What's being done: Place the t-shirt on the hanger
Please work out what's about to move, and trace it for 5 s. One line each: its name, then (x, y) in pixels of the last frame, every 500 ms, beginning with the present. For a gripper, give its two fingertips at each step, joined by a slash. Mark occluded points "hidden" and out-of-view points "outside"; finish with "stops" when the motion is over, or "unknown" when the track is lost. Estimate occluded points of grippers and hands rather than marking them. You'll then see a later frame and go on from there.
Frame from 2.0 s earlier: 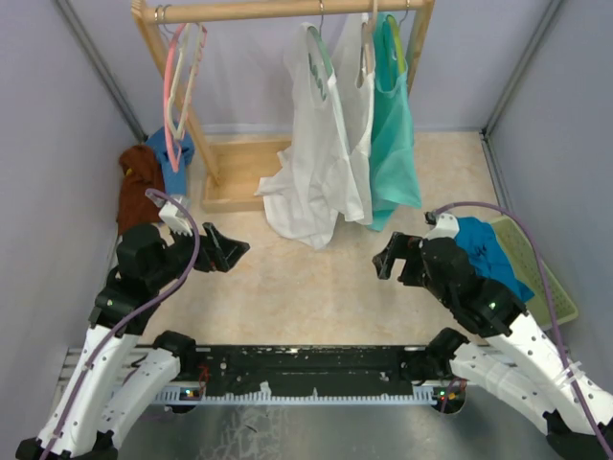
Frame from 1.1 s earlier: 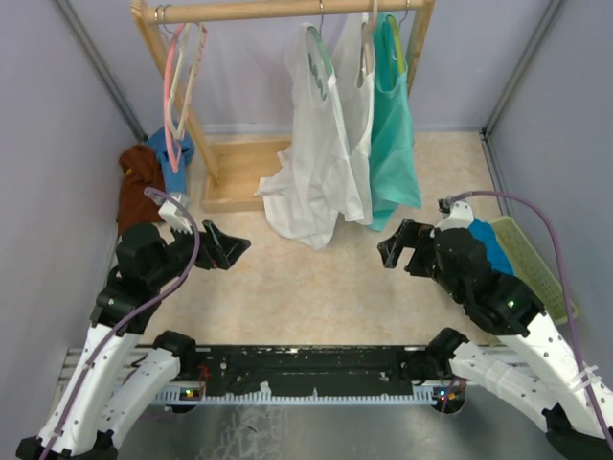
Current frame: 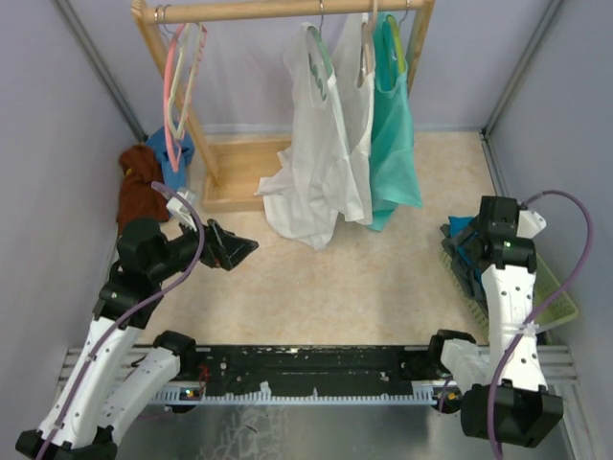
teal blue t-shirt: (488, 261) (488, 261) (488, 261) (489, 209) (446, 193) (405, 238) (401, 233) (400, 213) (400, 211) (401, 211) (390, 212)
robot's left gripper: (235, 234)/(257, 242) (236, 233)/(257, 241) (236, 233)/(258, 242) (234, 228)/(257, 237) (232, 225)/(254, 237) (249, 239)/(263, 255) (272, 261)/(286, 271) (294, 257)/(311, 272) (317, 256)/(331, 277) (342, 261)/(349, 274) (331, 262)/(331, 262)
robot's right gripper: (465, 245)/(489, 270) (467, 246)/(478, 260) (476, 243)/(476, 243) (528, 147)/(528, 147) (484, 92)/(484, 92) (438, 134)/(438, 134) (408, 139)/(408, 139) (419, 98)/(419, 98) (422, 91)/(422, 91) (420, 91)/(420, 91) (419, 97)/(419, 97)

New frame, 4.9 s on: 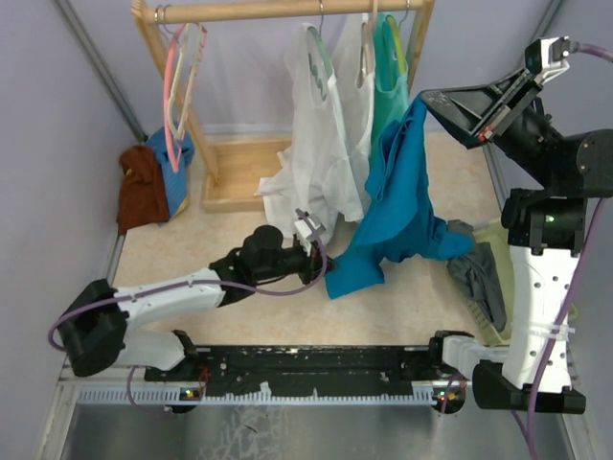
teal blue t-shirt: (398, 211) (322, 223) (292, 263) (301, 292) (308, 296) (314, 300) stops
robot's left gripper: (339, 265)/(339, 265) (269, 207)/(269, 207) (252, 207)/(252, 207) (315, 242)/(315, 242) (384, 264)/(385, 264) (370, 231)/(380, 248) (291, 243)/(307, 257) (262, 256)/(280, 266) (259, 257)/(277, 267) (259, 257)/(277, 267) (266, 265)/(284, 275)
robot's right gripper: (419, 93)/(419, 93) (414, 109)/(414, 109) (394, 224)/(394, 224) (398, 271)/(417, 283) (401, 267)/(421, 277) (400, 267)/(419, 276) (367, 271)/(381, 276) (325, 306)/(339, 300) (315, 303)/(329, 296) (323, 301)/(325, 300) (345, 280)/(345, 280)

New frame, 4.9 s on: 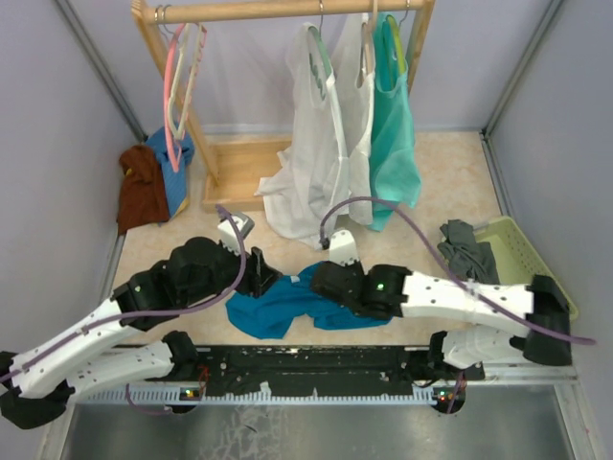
teal blue t-shirt: (312, 300) (312, 300) (312, 300) (312, 300) (312, 297) (308, 262) (302, 219) (306, 273) (303, 286) stops
robot's left gripper: (265, 263)/(282, 273) (288, 273)/(305, 284) (284, 275)/(303, 283) (280, 288)/(292, 293) (278, 281)/(278, 281) (255, 179)/(255, 179) (227, 173)/(227, 173) (261, 308)/(263, 309) (265, 310)/(279, 311) (263, 308)/(278, 311) (270, 302)/(270, 302)
robot's right gripper: (343, 283)/(343, 283) (357, 272)/(357, 272) (362, 272)/(362, 272) (363, 273)/(363, 273) (368, 272)/(368, 272) (355, 204)/(355, 204) (370, 176)/(370, 176) (359, 307)/(359, 307) (357, 319)/(357, 319) (356, 318)/(356, 318) (357, 314)/(357, 314)

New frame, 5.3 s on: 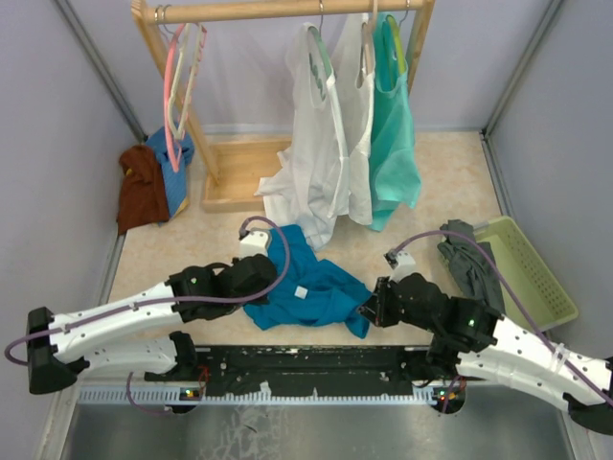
teal blue t-shirt: (302, 286) (301, 279) (300, 282) (299, 288) (299, 288) (299, 288) (300, 285) (301, 265) (301, 235) (305, 250) (306, 275)
robot's left gripper: (268, 285)/(269, 285) (257, 268)/(257, 268) (253, 282)/(263, 284) (264, 288)/(280, 292) (263, 275)/(272, 276) (265, 281)/(275, 283) (267, 275)/(267, 275) (262, 224)/(262, 224) (218, 160)/(218, 160) (237, 181)/(237, 181) (262, 284)/(262, 284)
robot's right gripper: (358, 308)/(358, 308) (358, 293)/(358, 293) (352, 295)/(352, 295) (360, 313)/(360, 313) (358, 312)/(358, 312) (358, 313)/(358, 313) (357, 309)/(357, 309) (350, 258)/(350, 258) (367, 194)/(367, 194) (364, 205)/(364, 205) (365, 281)/(365, 281)

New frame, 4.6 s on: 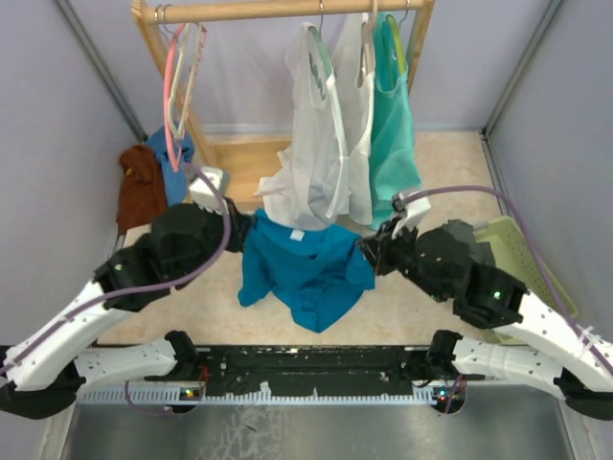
teal blue t-shirt: (306, 268) (306, 278) (307, 287) (312, 289) stops
cream hanger: (186, 74) (186, 74) (186, 74) (186, 74) (186, 74) (186, 74) (186, 74) (187, 72) (191, 69) (196, 68) (197, 66)
pink hanger: (178, 90) (178, 90) (178, 90) (178, 90) (178, 90) (178, 90) (178, 90) (178, 90) (180, 90) (190, 86) (198, 82)
robot's left gripper: (254, 217)/(254, 217) (268, 284)/(268, 284) (271, 265)/(271, 265) (267, 264)/(267, 264) (261, 280)/(261, 280) (265, 285)/(265, 285) stops
robot's right gripper: (358, 240)/(358, 240) (362, 279)/(362, 279) (350, 274)/(350, 274) (327, 247)/(350, 240) (215, 148)/(252, 136) (168, 134)/(206, 121) (158, 130)/(193, 120) (169, 127)/(200, 120) (189, 120)/(215, 115) (205, 99)/(224, 96) (207, 92)/(232, 89)

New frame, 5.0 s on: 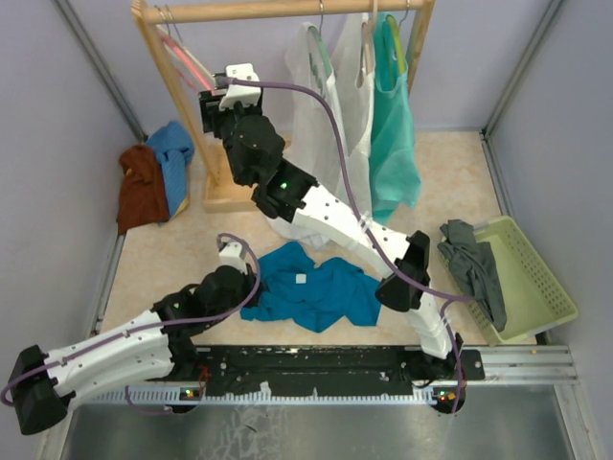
cream hanger: (196, 66) (195, 70) (204, 66) (201, 62) (207, 58) (219, 61) (230, 63) (285, 113) (343, 166) (339, 217) (331, 268)
pink hanger: (198, 81) (188, 89) (193, 88) (186, 89) (184, 89) (186, 89) stops
robot's left gripper: (265, 284)/(265, 284) (264, 281)/(264, 281) (265, 279)/(265, 279) (264, 279)/(264, 279) (265, 277)/(265, 277) (265, 276)/(265, 276) (265, 275)/(265, 275) (263, 274)/(263, 274) (259, 271)/(259, 271) (256, 262)/(256, 262) (259, 257)/(259, 257)
robot's right gripper: (208, 93)/(233, 89) (218, 110)/(240, 102) (227, 79)/(242, 75) (223, 97)/(223, 97) (223, 89)/(224, 89) (229, 80)/(230, 79) (250, 83)/(251, 82) (318, 119)/(319, 118) (408, 171)/(408, 170) (396, 246)/(396, 246) (385, 267)/(385, 266)

